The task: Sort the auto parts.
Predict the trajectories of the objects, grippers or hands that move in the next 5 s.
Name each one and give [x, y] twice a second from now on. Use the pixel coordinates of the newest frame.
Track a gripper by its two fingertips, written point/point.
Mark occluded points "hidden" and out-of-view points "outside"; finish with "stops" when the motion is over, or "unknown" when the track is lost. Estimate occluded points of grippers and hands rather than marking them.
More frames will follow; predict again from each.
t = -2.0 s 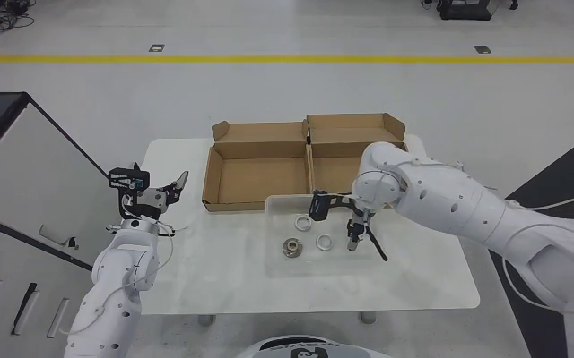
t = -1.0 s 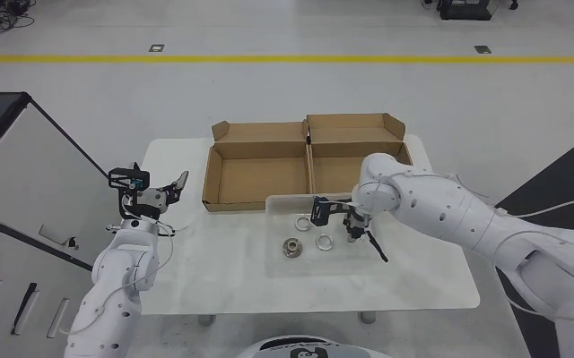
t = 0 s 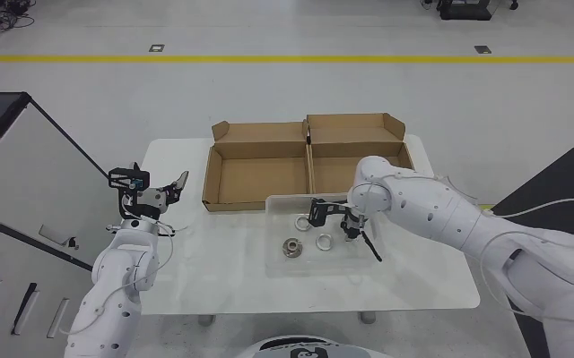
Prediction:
small silver bolt: hidden hidden hidden hidden hidden [317, 215] [305, 214] [296, 215] [304, 218] [302, 219] [312, 228]
robot's right gripper: [349, 239]/[351, 226] [350, 239]/[352, 227] [350, 232]/[350, 231] [328, 223]/[328, 222] [331, 219]/[331, 218] [322, 210]/[322, 210] [300, 206]/[300, 205] [296, 209]/[296, 208] [305, 214]/[304, 214] [300, 215]/[300, 214] [318, 227]/[317, 226]

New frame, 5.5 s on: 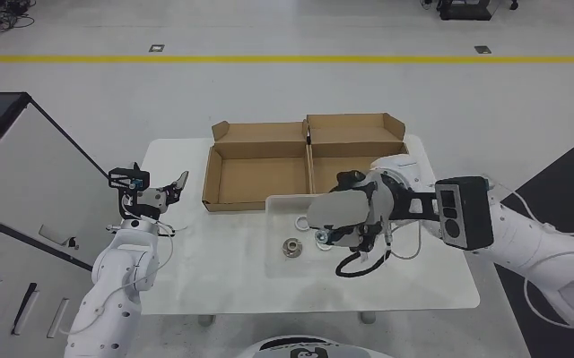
small silver bolt: [322, 236] [355, 233] [381, 226] [402, 215] [416, 207] [424, 201] [428, 199] [428, 199] [418, 180] [401, 149] [384, 117]
robot's right gripper: [320, 227]/[320, 226] [409, 224]/[409, 223] [314, 223]/[314, 222] [409, 203]/[409, 201] [327, 214]/[327, 213] [384, 197]/[384, 196] [418, 189]/[418, 187] [418, 189]/[418, 187] [413, 189]/[412, 188] [398, 128]/[398, 127] [383, 105]/[383, 104]

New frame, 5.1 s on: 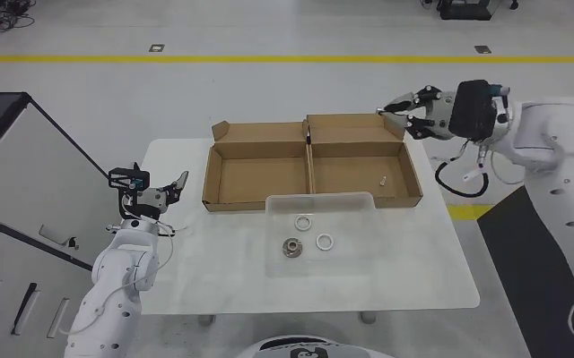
robot's right gripper: [380, 106]/[380, 105] [378, 103]/[378, 102] [374, 105]/[374, 104] [356, 109]/[356, 109] [350, 117]/[350, 117] [358, 136]/[358, 135] [365, 153]/[365, 153] [365, 168]/[366, 167] [365, 177]/[365, 177] [364, 181]/[364, 176] [362, 186]/[363, 162]

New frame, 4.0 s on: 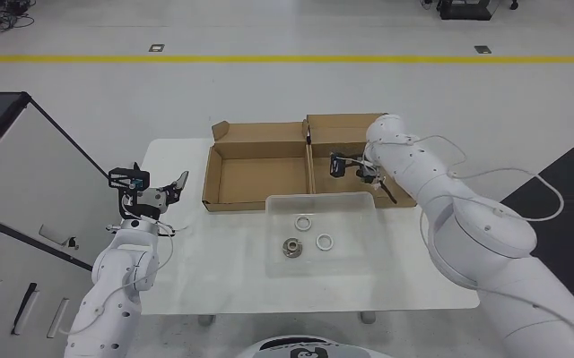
robot's left gripper: [131, 167]/[190, 174] [132, 167]/[190, 174] [132, 167]/[190, 174] [132, 167]/[190, 174] [132, 167]/[190, 174] [132, 167]/[190, 174] [132, 167]/[190, 174] [132, 167]/[190, 174] [132, 166]/[190, 174] [196, 142]/[242, 183] [244, 144]/[276, 196]
robot's right gripper: [365, 177]/[365, 177] [364, 181]/[364, 176] [362, 186]/[363, 162] [342, 169]/[343, 127] [337, 156]/[336, 108] [361, 163]/[356, 107] [379, 183]/[370, 120] [384, 184]/[377, 120] stops

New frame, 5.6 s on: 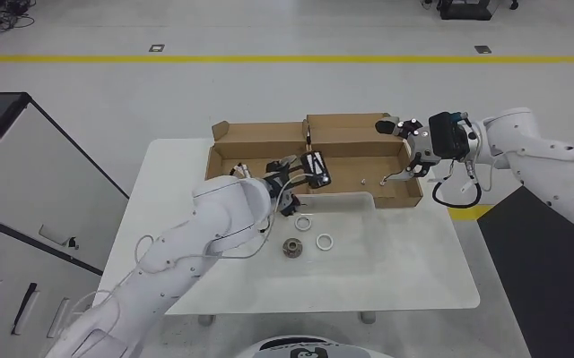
robot's left gripper: [285, 154]/[304, 211] [311, 165]/[326, 224] [324, 179]/[337, 236] [325, 182]/[338, 238] [325, 183]/[338, 239] [322, 189]/[333, 243] [321, 194]/[330, 246] [324, 201]/[332, 248] [325, 220]/[329, 245] [330, 226]/[332, 246] [328, 230]/[329, 247]

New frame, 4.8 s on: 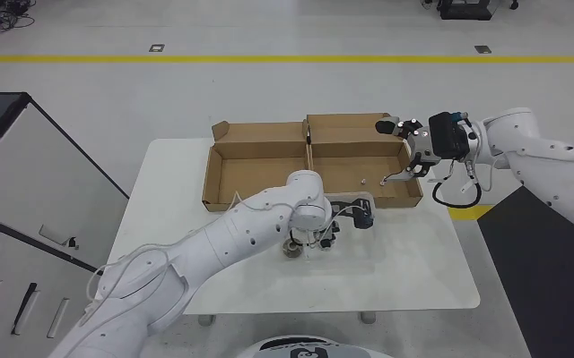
silver metal ring: [325, 242] [325, 242] [325, 242] [325, 242] [325, 242] [324, 242] [324, 242] [323, 240] [317, 226] [311, 212] [306, 198]
robot's left gripper: [329, 229]/[331, 246] [326, 228]/[328, 245] [324, 229]/[326, 244] [321, 227]/[324, 242] [320, 229]/[322, 242] [320, 228]/[322, 242] [320, 228]/[322, 241] [320, 236]/[320, 237] [317, 219]/[317, 220] [307, 202]/[308, 203] [306, 190]/[306, 191]

